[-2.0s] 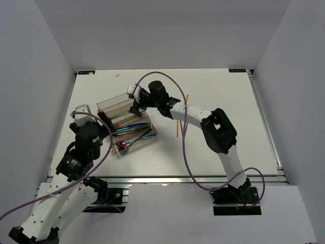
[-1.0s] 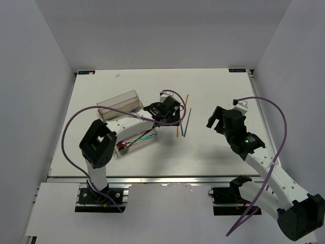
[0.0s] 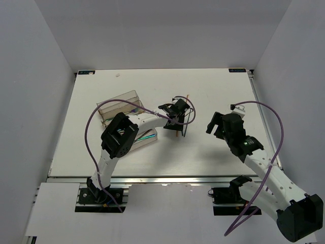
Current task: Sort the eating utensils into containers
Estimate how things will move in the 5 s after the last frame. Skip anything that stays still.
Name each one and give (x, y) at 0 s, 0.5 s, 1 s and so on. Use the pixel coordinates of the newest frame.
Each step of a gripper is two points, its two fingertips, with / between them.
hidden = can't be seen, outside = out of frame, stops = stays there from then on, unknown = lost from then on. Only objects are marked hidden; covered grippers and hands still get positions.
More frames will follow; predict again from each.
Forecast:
orange chopstick: (178, 122) (176, 121) (175, 121) (172, 118) hidden (125, 87) (120, 90) (119, 93) (116, 97) (118, 105) (120, 108)
robot's left gripper: (170, 128)/(179, 129) (174, 128)/(176, 128) (173, 128)/(173, 128) (171, 118)/(171, 118) (142, 99)/(142, 99) (112, 92)/(112, 92) (117, 97)/(117, 97) (115, 101)/(115, 101) (111, 101)/(111, 101) (108, 98)/(112, 101) (86, 69)/(104, 68)
robot's right gripper: (209, 125)/(224, 130) (209, 125)/(224, 130) (209, 124)/(224, 129) (209, 124)/(224, 128) (207, 124)/(222, 127) (203, 124)/(218, 126) (202, 125)/(216, 127) (201, 126)/(215, 128) (201, 125)/(215, 127) (200, 126)/(214, 127) (199, 124)/(212, 127)

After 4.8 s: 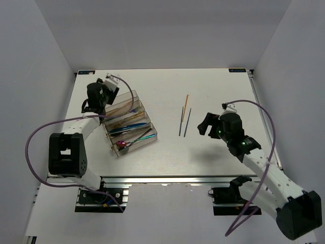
dark blue chopstick: (188, 123) (188, 123) (188, 123) (192, 123) (180, 120) (160, 115) (143, 106) (127, 97) (111, 92) (116, 99) (119, 106)
robot's left gripper: (100, 87)/(111, 93) (84, 86)/(102, 81) (84, 113)/(100, 104) (88, 111)/(103, 103) (133, 106)/(143, 103) (156, 107)/(163, 107) (153, 96)/(153, 96) (116, 80)/(116, 80) (110, 83)/(110, 83) (111, 90)/(117, 93) (103, 68)/(121, 70)
robot's right gripper: (199, 126)/(213, 128) (191, 122)/(201, 124) (185, 131)/(192, 131) (189, 130)/(189, 130) (180, 122)/(180, 122) (163, 127)/(163, 127) (164, 123)/(176, 121) (180, 124)/(195, 123) (185, 126)/(200, 123) (185, 126)/(200, 123) (179, 126)/(194, 125)

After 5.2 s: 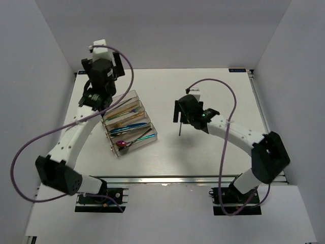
orange chopstick: hidden hidden (187, 108) (181, 115) (174, 123) (167, 132) (148, 114) (125, 92) (113, 93) stops
robot's left gripper: (96, 67)/(115, 63) (96, 121)/(114, 116) (103, 123)/(120, 120) (110, 122)/(126, 119) (149, 117)/(156, 116) (159, 115)/(166, 116) (160, 111)/(160, 111) (122, 72)/(122, 72) (115, 81)/(115, 81) (117, 89)/(117, 89) (121, 80)/(121, 80)
robot's right gripper: (177, 117)/(192, 117) (186, 100)/(192, 101) (188, 102)/(191, 103) (194, 109)/(194, 109) (180, 113)/(180, 113) (164, 123)/(164, 123) (159, 124)/(166, 120) (174, 122)/(186, 119) (178, 128)/(190, 124) stops

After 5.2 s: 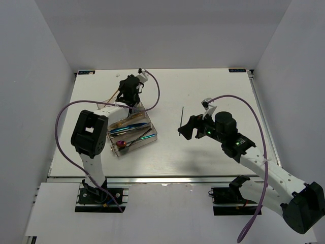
orange chopstick: (115, 95) hidden (124, 110) (124, 110) (124, 110) (124, 110) hidden hidden (124, 110) stops
dark blue chopstick: (181, 121) (181, 121) (181, 121) (181, 121) (181, 121) (172, 119) (158, 118) (145, 111) (131, 101) (118, 94) (116, 96)
robot's left gripper: (121, 82)/(121, 82) (118, 83)/(127, 90) (113, 66)/(132, 67) (100, 111)/(119, 107) (107, 118)/(125, 116) (128, 115)/(143, 113) (149, 108)/(158, 107) (157, 109)/(157, 109) (127, 85)/(127, 85) (115, 82)/(115, 82) (119, 88)/(119, 88)
robot's right gripper: (178, 129)/(190, 124) (177, 130)/(189, 126) (178, 121)/(193, 122) (179, 128)/(185, 129) (180, 128)/(180, 128) (177, 129)/(177, 129) (161, 129)/(161, 129) (156, 132)/(159, 130) (168, 124)/(181, 121) (174, 132)/(187, 127) (174, 133)/(187, 127)

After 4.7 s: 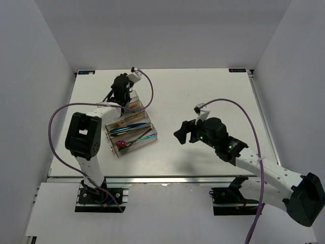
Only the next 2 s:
dark blue chopstick: (113, 90) (118, 100) (119, 106) stops
robot's left gripper: (116, 80)/(116, 80) (115, 88)/(122, 93) (102, 67)/(120, 70) (73, 102)/(92, 93) (73, 131)/(91, 121)
robot's right gripper: (174, 133)/(187, 128) (174, 133)/(187, 127) (175, 130)/(189, 126) (201, 115)/(219, 115) (219, 124)/(238, 125)

